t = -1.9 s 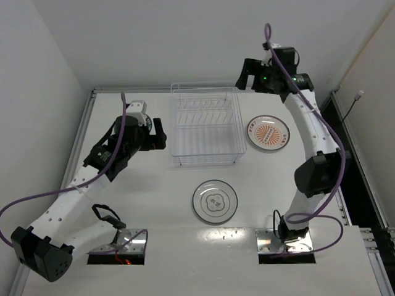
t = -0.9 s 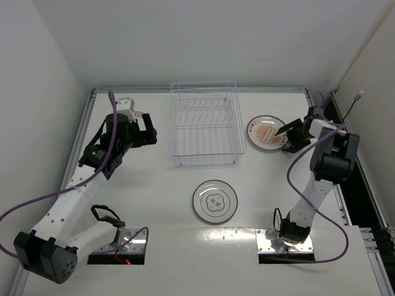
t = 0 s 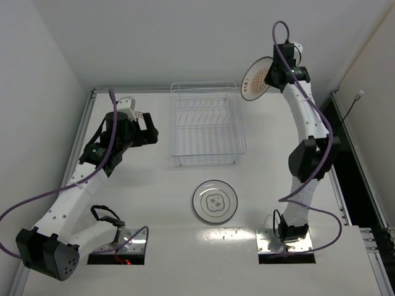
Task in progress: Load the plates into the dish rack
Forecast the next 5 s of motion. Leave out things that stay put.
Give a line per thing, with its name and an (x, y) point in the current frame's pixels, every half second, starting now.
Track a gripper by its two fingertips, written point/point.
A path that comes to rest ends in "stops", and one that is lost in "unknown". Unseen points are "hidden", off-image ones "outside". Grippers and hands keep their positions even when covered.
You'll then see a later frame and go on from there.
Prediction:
orange sunburst plate: (257, 79) (240, 95) (228, 103) stops
white plate with thin black rings: (215, 202) (215, 202) (215, 202) (215, 202) (213, 201) (203, 195) (214, 167) (222, 100) (218, 92) (217, 96) (218, 90)
robot's left gripper: (136, 133)/(157, 131) (138, 135)/(159, 132) (137, 136)/(159, 133) (136, 137)/(157, 134) (140, 144)/(162, 141) (141, 143)/(164, 143) (134, 139)/(158, 139) (139, 138)/(164, 141) (140, 141)/(164, 144) (143, 142)/(167, 146) (146, 138)/(170, 142)
robot's right gripper: (272, 80)/(272, 80) (254, 91)/(254, 91) (231, 95)/(238, 94) (235, 128)/(247, 128) (234, 198)/(242, 204) (219, 202)/(219, 202) (234, 165)/(234, 165) (235, 89)/(235, 89) (229, 83)/(229, 83) (222, 93)/(222, 93) (225, 78)/(225, 78)

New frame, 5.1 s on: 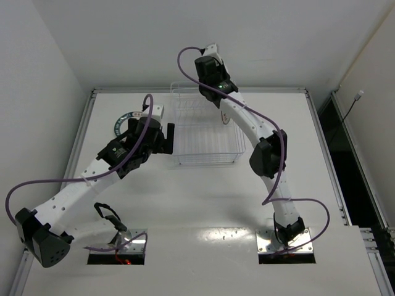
white plate with thin black rings: (218, 88) (221, 101) (223, 105) stops
green-rimmed plate: (133, 127) (133, 127) (133, 127) (133, 127) (133, 127) (133, 127) (132, 127) (132, 127) (134, 126) (133, 120) (137, 78)
robot's left gripper: (146, 137)/(170, 141) (147, 136)/(171, 140) (141, 132)/(165, 135) (124, 145)/(146, 135) (109, 138)/(116, 120) (120, 131)/(125, 117) (118, 125)/(123, 111) (108, 129)/(113, 115) (122, 134)/(123, 129) (118, 127)/(118, 127) (123, 88)/(123, 88)
robot's right gripper: (228, 75)/(228, 75) (224, 99)/(224, 99) (216, 105)/(229, 104) (217, 94)/(234, 88) (211, 86)/(227, 78) (234, 92)/(253, 81) (224, 90)/(242, 83) (230, 95)/(248, 88) (232, 96)/(251, 89) (232, 96)/(251, 90) (233, 98)/(237, 108)

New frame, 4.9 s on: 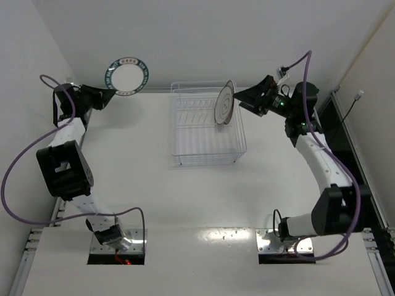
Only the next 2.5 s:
green-rimmed plate: (127, 76) (180, 85) (212, 98) (216, 102) (219, 106) (220, 107)
robot's left gripper: (115, 90)/(115, 90) (164, 95)/(164, 95) (174, 114)/(181, 101) (136, 117)/(148, 104) (138, 127)/(150, 114) (130, 136)/(144, 124)
robot's right gripper: (234, 94)/(239, 101) (225, 94)/(227, 104) (216, 101)/(217, 102) (220, 89)/(221, 89) (215, 108)/(224, 106) (213, 93)/(235, 91)

